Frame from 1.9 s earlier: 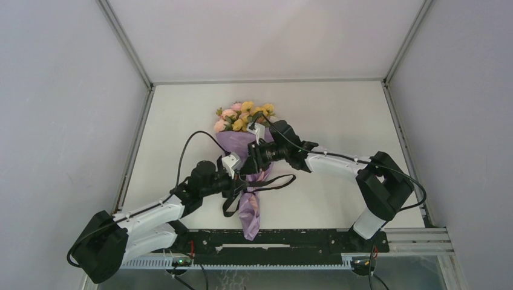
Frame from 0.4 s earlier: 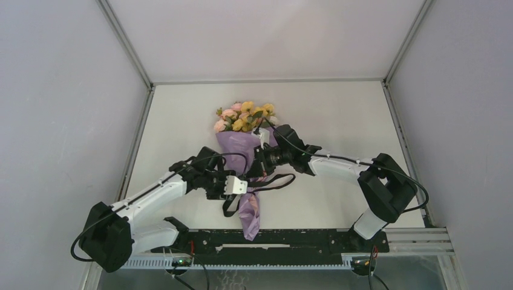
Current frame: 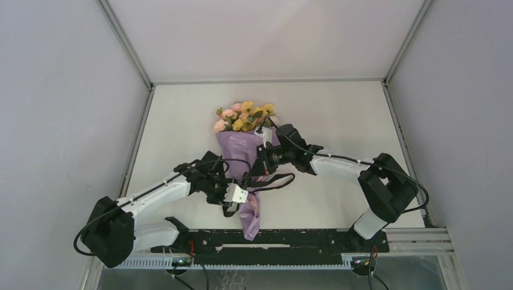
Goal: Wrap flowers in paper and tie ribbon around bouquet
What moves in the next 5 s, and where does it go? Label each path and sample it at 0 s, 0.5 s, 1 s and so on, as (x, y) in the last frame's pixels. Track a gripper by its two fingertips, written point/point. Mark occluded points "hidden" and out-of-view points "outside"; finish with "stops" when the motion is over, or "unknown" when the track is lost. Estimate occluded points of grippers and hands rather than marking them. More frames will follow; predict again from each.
black ribbon: (256, 187) (253, 187) (251, 190) (261, 203) (271, 204) (266, 198) stops
robot's left gripper: (229, 193)/(226, 202) (221, 204)/(221, 204) (252, 210)/(252, 210) (287, 209)/(287, 209) (297, 218)/(297, 218) (269, 188)/(267, 204) (235, 176)/(244, 188) (246, 180)/(246, 180) stops
robot's right gripper: (248, 175)/(248, 175) (247, 173)/(247, 173) (245, 169)/(245, 169) (249, 168)/(249, 168) (249, 168)/(249, 168) (247, 171)/(247, 171) (242, 174)/(242, 174) (241, 175)/(241, 175) (256, 175)/(261, 174) (244, 192)/(249, 188) (246, 195)/(246, 195)

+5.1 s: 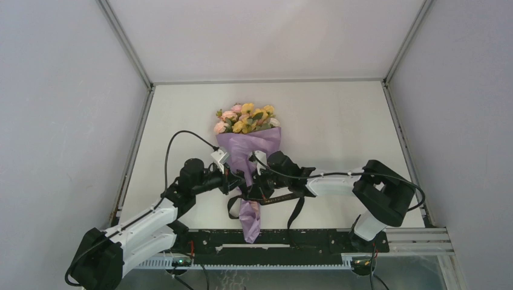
robot's left gripper: (245, 179)/(245, 179) (244, 181)/(244, 181) (244, 180)/(244, 180) (244, 180)/(244, 180) (228, 185)/(237, 187) (211, 178)/(226, 180) (250, 180)/(255, 186) (251, 186)/(255, 191) stops
robot's right gripper: (248, 196)/(248, 196) (253, 198)/(254, 198) (253, 198)/(253, 198) (265, 198)/(265, 198) (262, 201)/(262, 201) (261, 200)/(261, 200) (261, 199)/(261, 199) (261, 198)/(261, 198) (260, 196)/(260, 196) (258, 188)/(258, 188) (252, 184)/(252, 184)

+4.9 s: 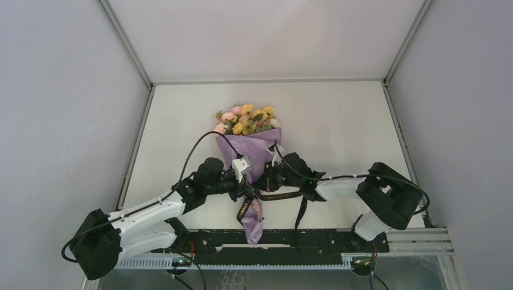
robot's right gripper: (253, 184)/(253, 184) (254, 187)/(257, 186) (261, 179)/(265, 178) (259, 176)/(262, 175) (252, 185)/(254, 183) (254, 192)/(256, 190) (253, 195)/(257, 192) (254, 196)/(254, 196) (254, 190)/(254, 190) stops

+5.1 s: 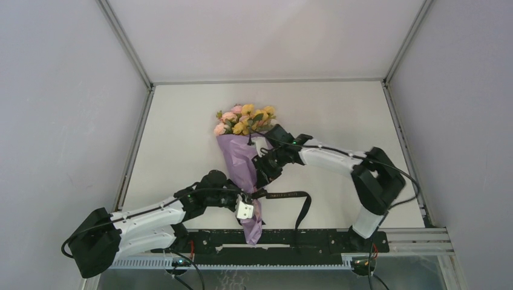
robot's right gripper: (257, 187)/(260, 184) (269, 200)/(275, 196) (264, 193)/(264, 193) (253, 194)/(253, 194) (253, 188)/(253, 188) (254, 190)/(254, 189) (264, 191)/(265, 190) (246, 170)/(249, 167) (250, 187)/(253, 184) (250, 186)/(251, 185) (250, 183)/(250, 183)

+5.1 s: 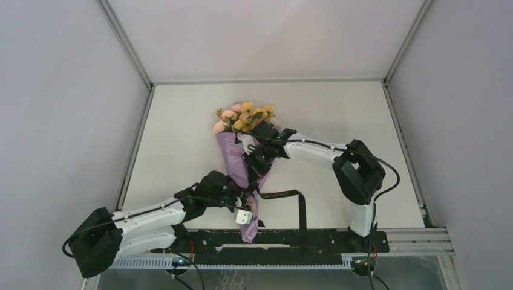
flower bouquet in purple paper: (248, 158) (248, 158) (248, 158) (248, 158) (247, 156) (247, 153) (247, 152) (247, 152) (247, 152) (247, 151) (246, 147)
black ribbon: (271, 197) (269, 196) (268, 196) (268, 196) (263, 196) (257, 195) (257, 195) (255, 194) stops
robot's left gripper: (250, 192)/(250, 192) (247, 190)/(246, 193) (236, 186)/(231, 201) (232, 175)/(229, 186) (228, 182)/(228, 182) (222, 183)/(222, 183) (223, 186)/(223, 186) (223, 186)/(223, 186) (223, 185)/(223, 185) (223, 182)/(223, 182) (213, 173)/(213, 173)
robot's right gripper: (250, 181)/(250, 181) (251, 177)/(251, 177) (251, 175)/(251, 175) (251, 175)/(251, 175) (259, 172)/(259, 172) (287, 184)/(287, 184) (281, 188)/(289, 187) (263, 186)/(275, 175) (267, 174)/(279, 162) (263, 181)/(264, 180) (270, 196)/(270, 196)

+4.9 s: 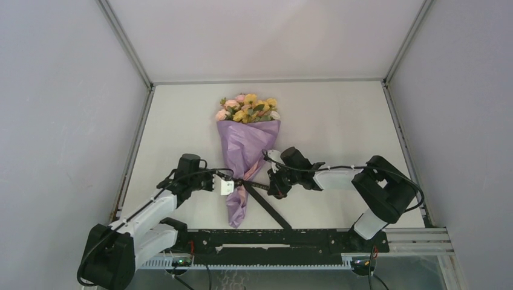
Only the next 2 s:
robot's left gripper: (214, 173)/(214, 173) (214, 175)/(214, 175) (213, 180)/(213, 180) (207, 166)/(214, 188) (155, 157)/(177, 149)
robot's right gripper: (269, 193)/(269, 193) (275, 198)/(275, 198) (275, 198)/(275, 198) (299, 134)/(314, 130) (372, 122)/(390, 134)

